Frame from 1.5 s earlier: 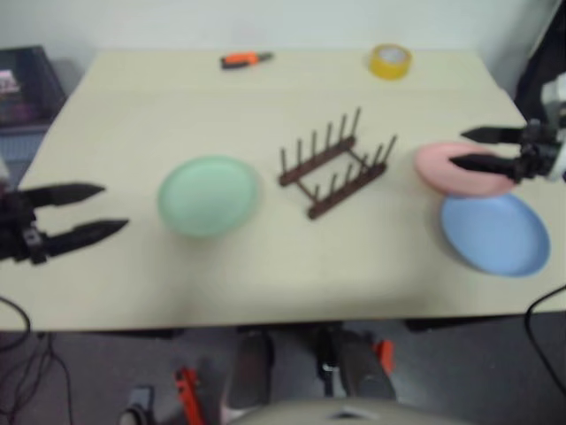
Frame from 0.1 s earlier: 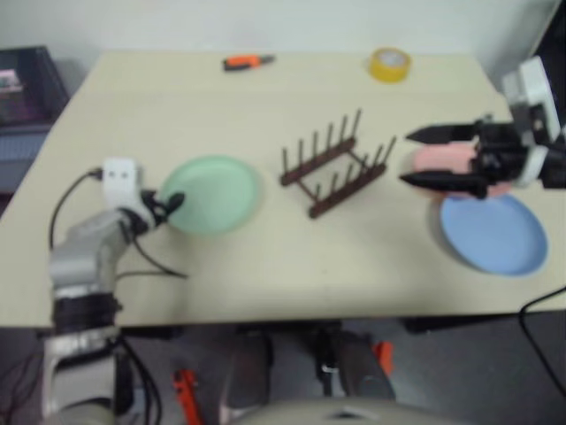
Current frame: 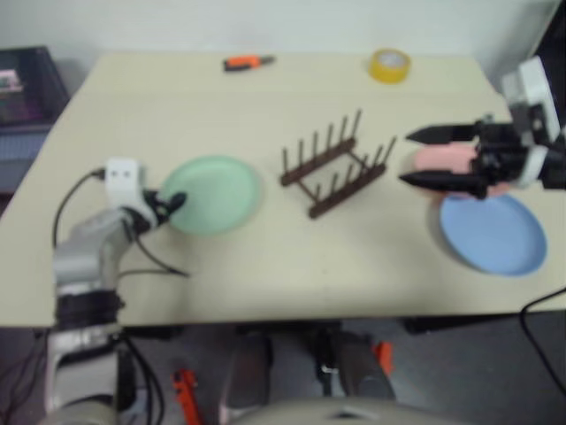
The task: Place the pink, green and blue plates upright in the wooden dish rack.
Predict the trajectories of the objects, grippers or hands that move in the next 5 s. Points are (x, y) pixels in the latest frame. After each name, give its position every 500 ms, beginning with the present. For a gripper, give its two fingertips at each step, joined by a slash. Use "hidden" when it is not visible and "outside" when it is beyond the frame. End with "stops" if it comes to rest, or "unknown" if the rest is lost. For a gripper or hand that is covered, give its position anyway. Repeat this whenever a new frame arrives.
green plate: (210, 195) (196, 164) (183, 133) (185, 187) (182, 191) stops
wooden dish rack: (335, 169) (335, 169) (335, 169) (335, 169) (335, 169) (335, 169) (336, 169) (337, 169) (338, 169) (344, 176) (359, 178)
left gripper: (175, 200)/(187, 195) (155, 156)/(163, 152) (134, 112)/(139, 109) (135, 181)/(141, 179) (108, 160)/(137, 172) (187, 175)/(216, 195) (271, 210)/(293, 221) (290, 209)/(304, 217) (308, 207)/(315, 213) (312, 209)/(316, 215) (324, 210)/(328, 216)
right gripper: (405, 137)/(398, 177) (343, 136)/(337, 180) (280, 135)/(276, 182) (274, 137)/(270, 183) (342, 127)/(334, 170) (393, 138)/(383, 177) (409, 159)/(397, 195) (411, 163)/(399, 199) (414, 167)/(400, 204) (421, 180)/(407, 214) (425, 187)/(409, 220)

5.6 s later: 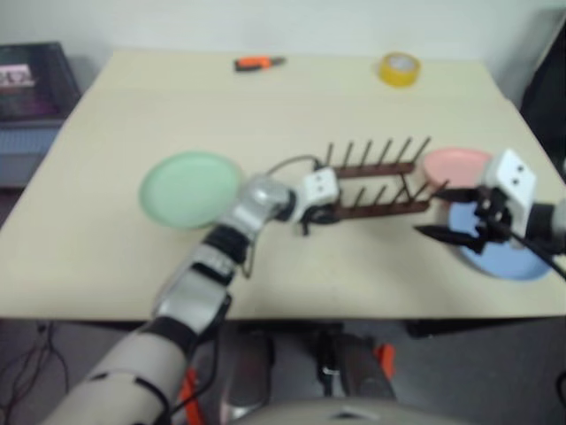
pink plate: (465, 170) (465, 170) (465, 170) (462, 169) (457, 167) (465, 168) (465, 168) (465, 168) (465, 168) (470, 168) (487, 141)
wooden dish rack: (377, 182) (373, 181) (368, 181) (365, 179) (360, 171) (362, 164) stops
left gripper: (339, 211)/(341, 217) (330, 213)/(332, 228) (326, 215)/(327, 239) (339, 212)/(346, 230) (334, 197)/(337, 206) (327, 189)/(331, 198) (276, 168)/(290, 187) (234, 155)/(262, 191) (302, 174)/(321, 216) stops
right gripper: (430, 195)/(412, 228) (421, 205)/(406, 228) (411, 215)/(399, 226) (401, 214)/(393, 215) (396, 197)/(391, 200) (395, 192)/(390, 195) (394, 153)/(387, 165) (434, 136)/(410, 169) (469, 166)/(441, 189) (459, 172)/(441, 186) (459, 144)/(454, 147)

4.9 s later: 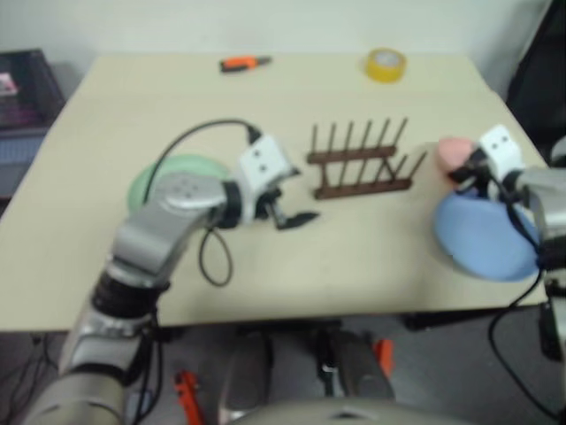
green plate: (180, 192) (180, 192) (180, 192) (180, 192) (180, 192) (180, 192) (180, 192) (180, 192) (180, 192) (183, 192) (194, 191)
pink plate: (487, 166) (488, 37) (476, 45) (444, 69) (439, 93) (428, 120) (424, 132) stops
left gripper: (302, 172)/(319, 214) (304, 169)/(323, 211) (306, 168)/(325, 211) (304, 171)/(322, 213) (302, 175)/(321, 217) (302, 175)/(321, 217) (312, 169)/(328, 212) (224, 138)/(251, 175) (148, 165)/(166, 167) (154, 192)/(171, 185) (161, 193)/(175, 188)
right gripper: (453, 174)/(448, 176) (482, 28)/(478, 30) (519, 0)/(515, 0) (479, 23)/(475, 25) (467, 51)/(463, 54) (458, 71)/(454, 73) (456, 79)/(450, 81) (478, 30)/(457, 62) (356, 115)/(333, 151) (313, 155)/(302, 189) (310, 159)/(300, 193)

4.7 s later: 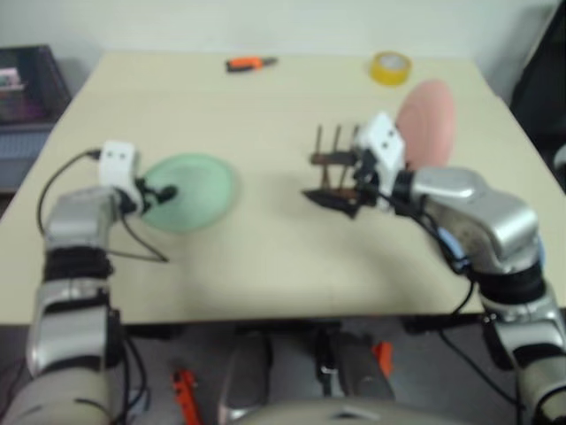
green plate: (187, 192) (198, 191) (210, 189) (212, 161) (218, 136) (227, 134) (236, 131) (237, 111) (281, 67) (398, 7) (393, 41)
left gripper: (159, 197)/(177, 189) (162, 191)/(173, 186) (165, 186)/(170, 183) (166, 145)/(170, 142) (170, 111)/(174, 109) (180, 108)/(184, 107) (189, 105)/(194, 105) (139, 51)/(174, 70) (141, 58)/(178, 88) (248, 170)/(262, 206) (253, 176)/(266, 212)
right gripper: (310, 159)/(302, 192) (311, 158)/(298, 193) (312, 158)/(295, 194) (272, 167)/(257, 208) (235, 166)/(225, 209) (235, 168)/(227, 193) (235, 170)/(229, 178) (232, 157)/(227, 161) (282, 99)/(277, 102) (416, 0)/(411, 0) (409, 27)/(405, 28)

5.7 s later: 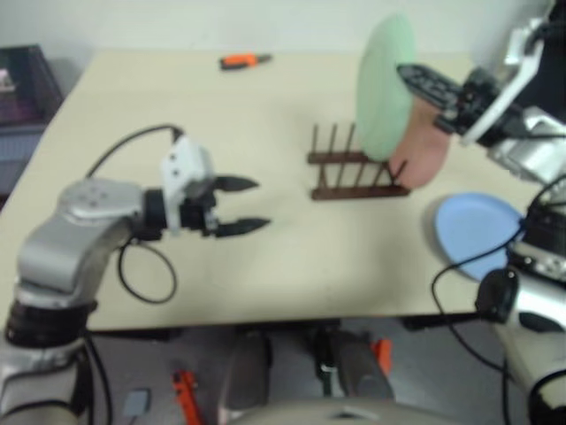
green plate: (386, 88) (384, 112) (381, 127) (379, 134) stops
blue plate: (488, 237) (488, 237) (488, 237) (488, 237) (488, 237) (489, 236) (491, 232) hidden (402, 0) (376, 28) (343, 64)
left gripper: (260, 184)/(272, 220) (261, 182)/(272, 218) (262, 179)/(273, 215) (295, 190)/(301, 228) (319, 201)/(322, 240) (319, 202)/(321, 240) (315, 199)/(319, 236) (299, 184)/(305, 221) (279, 184)/(289, 220) (265, 191)/(277, 226) (253, 197)/(266, 232)
right gripper: (401, 65)/(396, 68) (406, 77)/(400, 80) (413, 80)/(404, 82) (450, 141)/(428, 156) (467, 215)/(435, 233) (460, 234)/(434, 247) (455, 225)/(448, 235) outside (423, 0)/(418, 0) (395, 11)/(391, 13) (361, 26)/(356, 29)

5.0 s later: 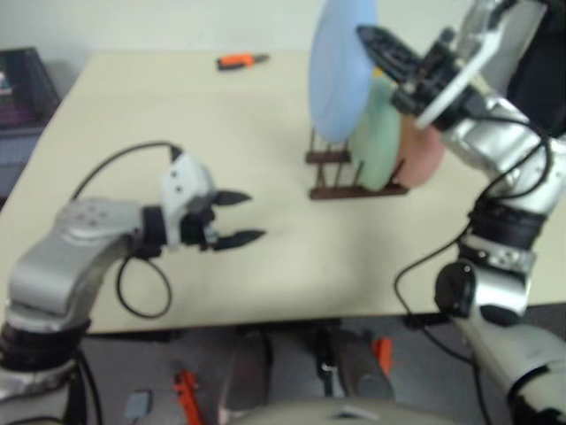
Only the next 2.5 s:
blue plate: (343, 64) (341, 87) (342, 108) (335, 134) stops
left gripper: (253, 197)/(266, 232) (255, 199)/(269, 234) (255, 200)/(270, 234) (255, 199)/(269, 234) (250, 201)/(264, 236) (116, 142)/(142, 180)
right gripper: (361, 26)/(356, 29) (353, 50)/(349, 53) (351, 73)/(346, 75) (354, 64)/(344, 68) (383, 36)/(364, 46) (476, 103)/(457, 127)

